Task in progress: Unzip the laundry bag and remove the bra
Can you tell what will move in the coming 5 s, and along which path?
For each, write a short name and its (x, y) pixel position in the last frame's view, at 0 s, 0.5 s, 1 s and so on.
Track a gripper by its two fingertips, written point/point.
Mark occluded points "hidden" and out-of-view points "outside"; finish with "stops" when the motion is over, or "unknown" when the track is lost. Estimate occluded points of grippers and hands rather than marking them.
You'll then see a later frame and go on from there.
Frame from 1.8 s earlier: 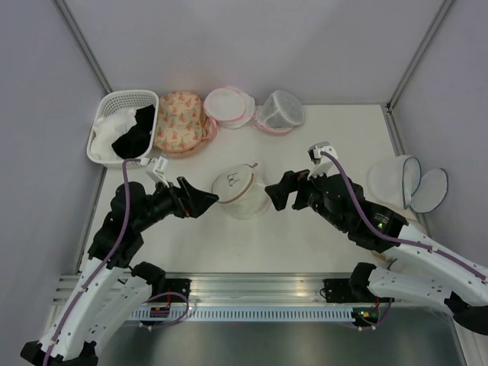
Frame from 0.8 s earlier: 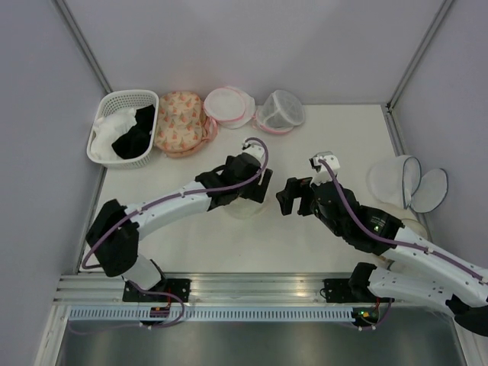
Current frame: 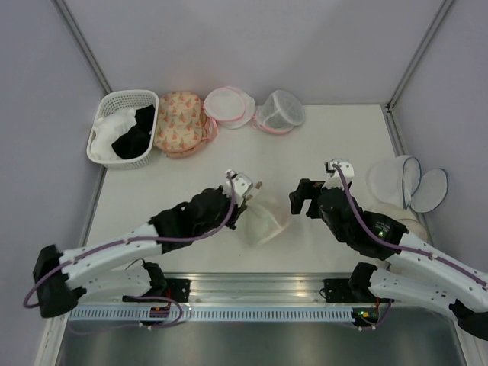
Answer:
cream mesh laundry bag with tan zipper: (262, 216) (258, 242) (258, 263) (261, 250) (264, 237) (267, 225) (270, 223) (269, 220) (252, 220) stops
robot's left gripper: (246, 206)/(246, 206) (243, 231)/(243, 231) (246, 247)/(246, 247) (241, 228)/(246, 238) (240, 198)/(264, 205) (249, 203)/(265, 191) (269, 208)/(273, 202) (262, 210)/(262, 210) (246, 215)/(246, 215) (246, 217)/(246, 217) (248, 219)/(248, 219)
robot's right gripper: (291, 193)/(319, 193) (267, 213)/(285, 204) (260, 233)/(273, 216) (265, 226)/(265, 226) (283, 204)/(283, 204) (280, 214)/(280, 214) (277, 223)/(277, 223) (273, 222)/(297, 207) (249, 235)/(273, 221) (242, 245)/(256, 239) (243, 236)/(254, 234)

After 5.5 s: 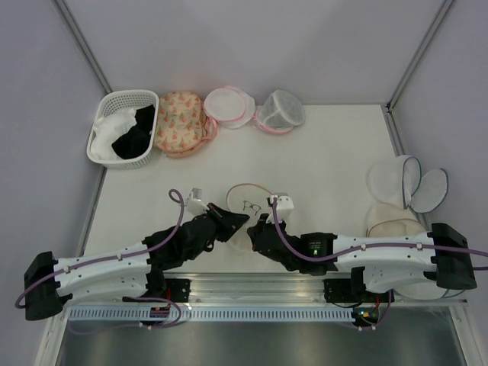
cream mesh laundry bag with tan zipper: (250, 217) (238, 223) (255, 211) (271, 204) (272, 207) (269, 211) (264, 212) (259, 209) (256, 207) (255, 207) (253, 211)
robot's left gripper: (247, 216)/(247, 216) (224, 227)/(224, 227) (243, 224)/(243, 224) (254, 202)/(254, 202) (235, 191)/(257, 190) (238, 224)/(255, 216) (250, 218)/(250, 218) (239, 218)/(239, 218) (243, 194)/(256, 192) (225, 213)/(245, 205) (252, 225)/(253, 225)
robot's right gripper: (250, 229)/(250, 229) (271, 234)/(271, 234) (285, 226)/(285, 226) (292, 224)/(292, 224) (274, 232)/(274, 232) (255, 234)/(255, 234) (257, 238)/(257, 238) (281, 229)/(281, 229) (289, 215)/(289, 215) (258, 235)/(258, 235) (243, 241)/(243, 241)

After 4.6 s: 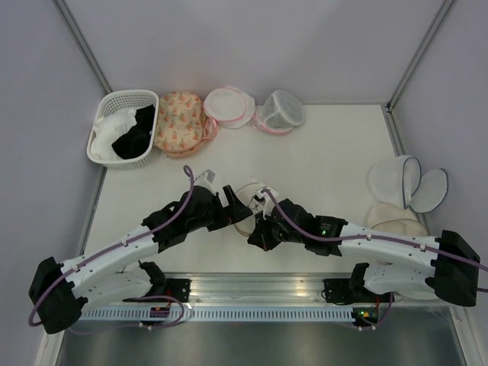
cream mesh laundry bag with tan zipper: (255, 209) (252, 211) (249, 210) (263, 196) (262, 202) (260, 214) (261, 216) (256, 216) (260, 212) stops
robot's left gripper: (231, 219)/(251, 212) (252, 224)/(252, 224) (246, 220)/(246, 220) (254, 198)/(260, 197) (224, 208)/(245, 201) (246, 225)/(252, 223) (251, 220)/(251, 220) (246, 218)/(246, 218) (233, 220)/(254, 212) (218, 212)/(238, 205) (240, 202)/(240, 202)
robot's right gripper: (249, 240)/(249, 240) (245, 239)/(245, 239) (270, 236)/(270, 236) (287, 212)/(287, 212) (273, 228)/(273, 228) (247, 242)/(247, 242) (258, 238)/(258, 238) (279, 241)/(279, 241) (294, 224)/(294, 224) (299, 220)/(299, 220) (300, 222)/(300, 222)

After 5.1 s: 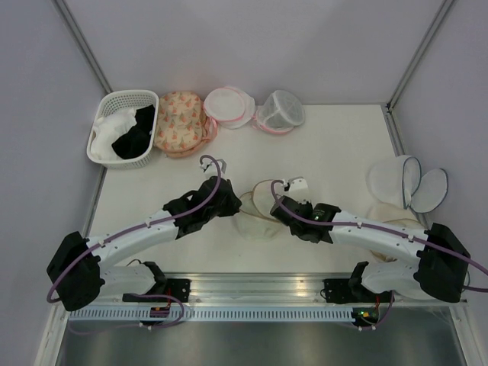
cream mesh laundry bag with tan zipper: (261, 211) (259, 213) (258, 215) (259, 217) (258, 218) (258, 227) (263, 238) stops
pale green bra: (255, 216) (255, 216) (256, 220) (256, 224) (255, 227) (254, 227) (257, 222) (257, 200) (263, 198) (253, 206) (255, 207)
robot's left gripper: (240, 202)/(240, 202) (241, 205)/(241, 205) (243, 213)/(243, 213) (238, 217)/(238, 217) (235, 222)/(235, 222) (233, 223)/(233, 223) (233, 223)/(233, 223) (233, 223)/(233, 223) (226, 203)/(244, 207) (240, 199)/(252, 218) (254, 207)/(255, 208)
robot's right gripper: (300, 221)/(300, 221) (268, 221)/(288, 213) (249, 206)/(261, 201) (249, 218)/(269, 209) (249, 226)/(257, 222) (250, 223)/(250, 223) (251, 214)/(251, 214) (260, 174)/(260, 174) (268, 179)/(268, 179) (256, 191)/(256, 191) (245, 199)/(245, 199)

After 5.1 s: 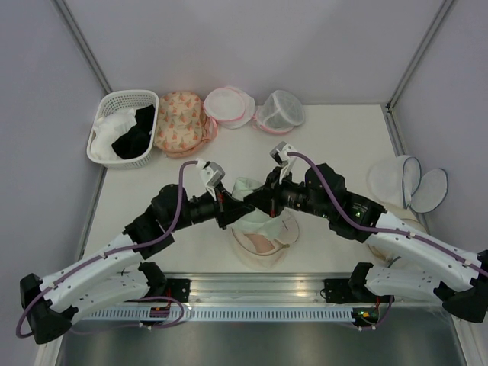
cream mesh laundry bag with tan zipper: (264, 238) (264, 238) (264, 238) (264, 238) (264, 238) (264, 238) (264, 238) (264, 238) (268, 236) (280, 233) (277, 229)
pale green bra: (255, 207) (206, 150) (146, 117) (136, 105) (135, 117) hidden (140, 115) stops
peach pink bra: (259, 244) (259, 244) (259, 244) (259, 244) (259, 244) (259, 244) (259, 244) (260, 244) (264, 243) (279, 242) (278, 231)
robot's left gripper: (254, 205)/(254, 205) (205, 145)/(205, 145) (139, 91)/(139, 91) (115, 105)/(115, 105) (116, 139)/(135, 125) (186, 136)/(208, 129) (246, 219)/(261, 226) (254, 246)/(263, 252) (257, 242)/(263, 245) (273, 242)/(279, 244) (271, 240)/(271, 240)
robot's right gripper: (246, 197)/(246, 197) (272, 183)/(296, 172) (274, 202)/(297, 192) (272, 209)/(296, 198) (266, 211)/(290, 200) (284, 208)/(310, 203) (291, 213)/(317, 211) (291, 214)/(317, 213) (291, 216)/(316, 214) stops

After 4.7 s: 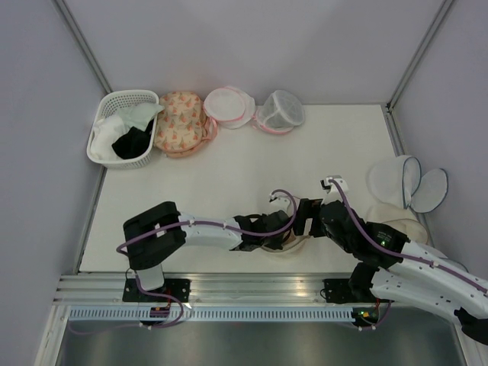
cream mesh laundry bag with tan zipper: (283, 230) (272, 227) (269, 225) (264, 219) (254, 209) (250, 209) (251, 213) (257, 219) (262, 225) (263, 234) (261, 249)
peach pink bra: (283, 239) (273, 224) (269, 222) (263, 218) (255, 201) (254, 193) (258, 190) (264, 194) (268, 200) (266, 206) (258, 213)
robot's left gripper: (280, 240)/(280, 240) (270, 224)/(270, 224) (265, 222)/(265, 222) (257, 212)/(257, 212) (243, 196)/(243, 196) (245, 194)/(245, 194) (253, 192)/(253, 192) (254, 197)/(254, 197) (259, 201)/(259, 201) (255, 194)/(255, 194) (255, 174)/(255, 174)
robot's right gripper: (290, 218)/(315, 216) (288, 221)/(311, 218) (279, 226)/(300, 222) (275, 237)/(295, 233) (280, 246)/(299, 243) (277, 243)/(296, 239) (274, 236)/(293, 232) (263, 234)/(277, 220) (258, 231)/(264, 224) (261, 234)/(261, 234) (257, 263)/(257, 263)

